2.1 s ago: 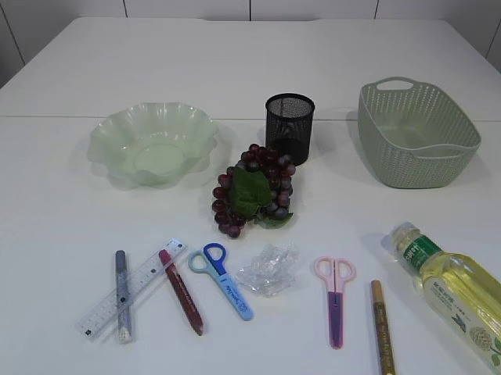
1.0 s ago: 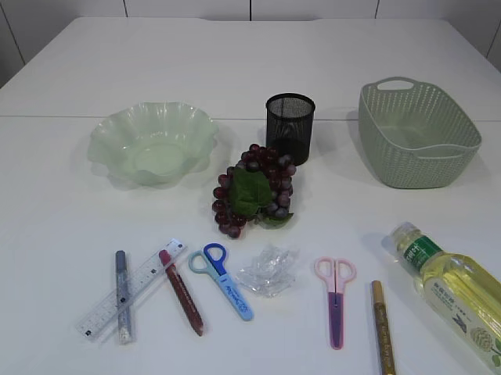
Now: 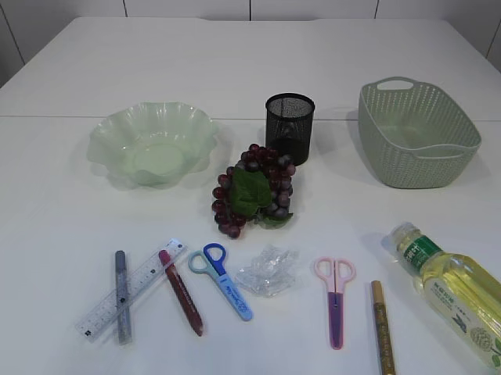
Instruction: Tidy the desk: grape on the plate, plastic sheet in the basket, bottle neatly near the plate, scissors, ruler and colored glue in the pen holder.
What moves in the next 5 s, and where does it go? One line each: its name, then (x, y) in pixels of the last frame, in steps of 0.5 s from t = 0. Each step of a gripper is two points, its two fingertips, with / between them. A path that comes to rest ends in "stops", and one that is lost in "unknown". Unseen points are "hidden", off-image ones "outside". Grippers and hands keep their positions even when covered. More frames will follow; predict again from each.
robot's left gripper: outside outside (87, 56)/(115, 59) (227, 71)/(250, 76) (232, 115)/(259, 123) (232, 129)/(258, 138) (237, 148)/(263, 157) (242, 160)/(268, 170) (242, 168)/(266, 177) (248, 180)/(256, 183) (250, 178)/(253, 180)

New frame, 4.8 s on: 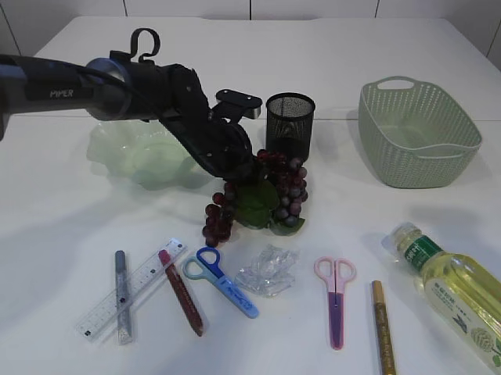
bunch of purple grapes: (257, 196) (252, 179) (248, 162) (209, 112) (171, 61) (137, 62) (135, 111) (131, 133) stops
robot's left gripper: (249, 180)/(254, 182) (250, 164)/(253, 166) (246, 129)/(249, 130) (230, 66)/(234, 68) (174, 5)/(178, 7) (106, 3)/(110, 4) (132, 79)/(144, 82) (120, 83)/(148, 89) (69, 88)/(101, 94) (33, 101)/(68, 107) outside/(27, 170)
robot's right gripper: outside outside outside outside outside outside outside outside outside outside (404, 189)/(459, 191)

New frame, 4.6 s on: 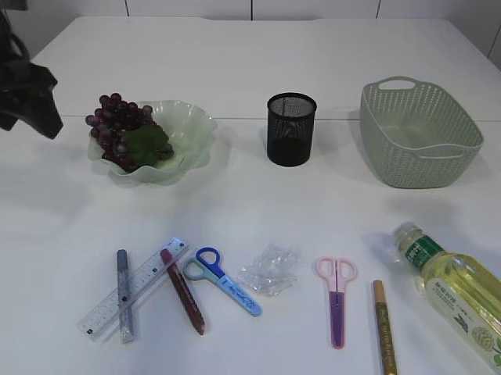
crumpled clear plastic sheet: (268, 271) (268, 271) (268, 271) (268, 271) (273, 273) (278, 276) (280, 248) (325, 162) (405, 107) (416, 124) (404, 140)
robot's left gripper: (16, 120)/(53, 126) outside/(22, 179) outside/(20, 175) outside/(27, 173) outside/(31, 163) stops
robot's right gripper: outside (355, 206)/(408, 207) (285, 247)/(333, 263) (258, 244)/(301, 266) (258, 265)/(299, 289) (265, 270)/(286, 283) (265, 264)/(276, 271) (313, 146)/(322, 153) (411, 91)/(420, 98) (415, 94)/(441, 110) (424, 89)/(465, 104)

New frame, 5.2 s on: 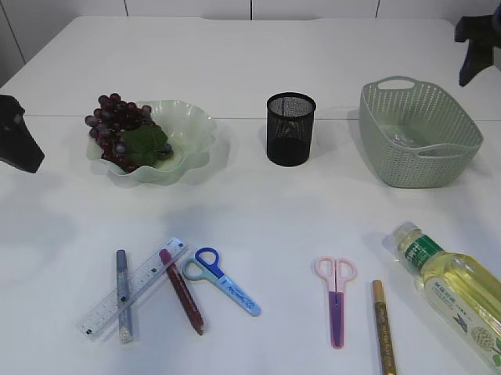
bottle of yellow tea: (457, 297) (457, 297) (457, 297) (457, 297) (455, 299) (454, 301) (413, 234) (366, 159) (334, 106) (331, 101) (329, 95)
robot's left gripper: outside/(33, 160) outside/(33, 160) outside/(33, 158) outside/(34, 157) outside/(31, 158) outside/(34, 162) outside/(33, 162) outside/(33, 162) outside/(27, 156) (40, 90)/(74, 92) (85, 91)/(118, 91)
robot's right gripper: (462, 81)/outside (487, 153)/outside (472, 270)/outside (451, 294)/(491, 267) (435, 306)/(472, 280) (434, 310)/(463, 289) (435, 300)/(463, 284) (368, 196)/(393, 184) (289, 62)/(307, 64) (287, 67)/(302, 66) (288, 62)/(304, 62)

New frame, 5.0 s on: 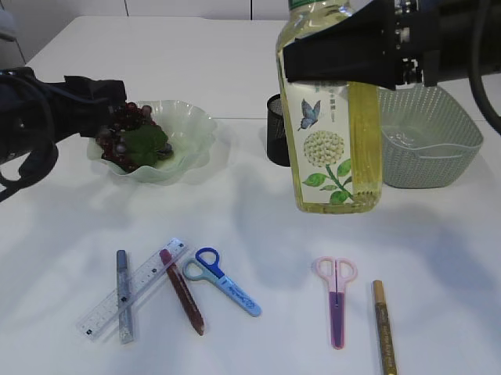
bottle of yellow tea: (329, 95) (322, 82) (319, 76) (318, 75) (316, 71) (317, 75) (318, 78) (319, 80) (311, 82) (289, 83) (248, 75)
robot's left gripper: (88, 90)/(120, 88) (193, 97)/(210, 102) (246, 116)/(253, 123) (260, 126)/(269, 126) (293, 112)/(310, 114) (343, 122)/(367, 122) (345, 125)/(368, 128) (346, 125)/(365, 128) (344, 129)/(361, 138) (320, 131)/(335, 143) (238, 88)/(251, 91)
robot's right gripper: (288, 62)/(304, 62) (287, 54)/(304, 51) (279, 21)/(291, 24) (279, 22)/(289, 25) (278, 5)/(288, 12) (278, 16)/(288, 20) (278, 17)/(288, 21) (278, 19)/(288, 23) (278, 31)/(291, 30) (284, 41)/(301, 32) (300, 85)/(322, 74)

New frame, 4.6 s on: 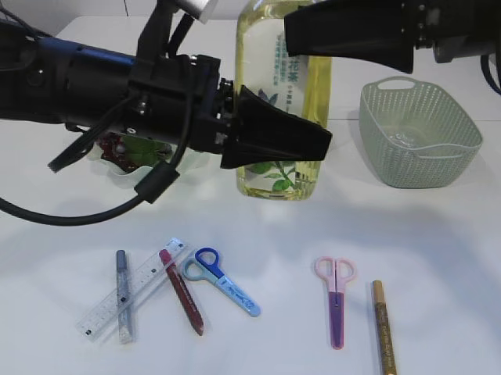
bottle of yellow tea: (283, 83) (234, 72) (186, 61) (179, 59) (201, 74) (214, 103) (213, 128) (212, 139) (213, 145) stops
robot's left gripper: (304, 123)/(316, 133) (219, 81)/(231, 82) (183, 76)/(199, 86) (197, 80)/(212, 93) (214, 93)/(232, 108) (222, 124)/(242, 136) (219, 146)/(238, 158) (218, 156)/(236, 167) (218, 162)/(237, 173) (219, 154)/(240, 166) (217, 152)/(241, 166)
robot's right gripper: (285, 38)/(304, 29) (322, 128)/(348, 117) (464, 190)/outside (478, 189)/outside stops

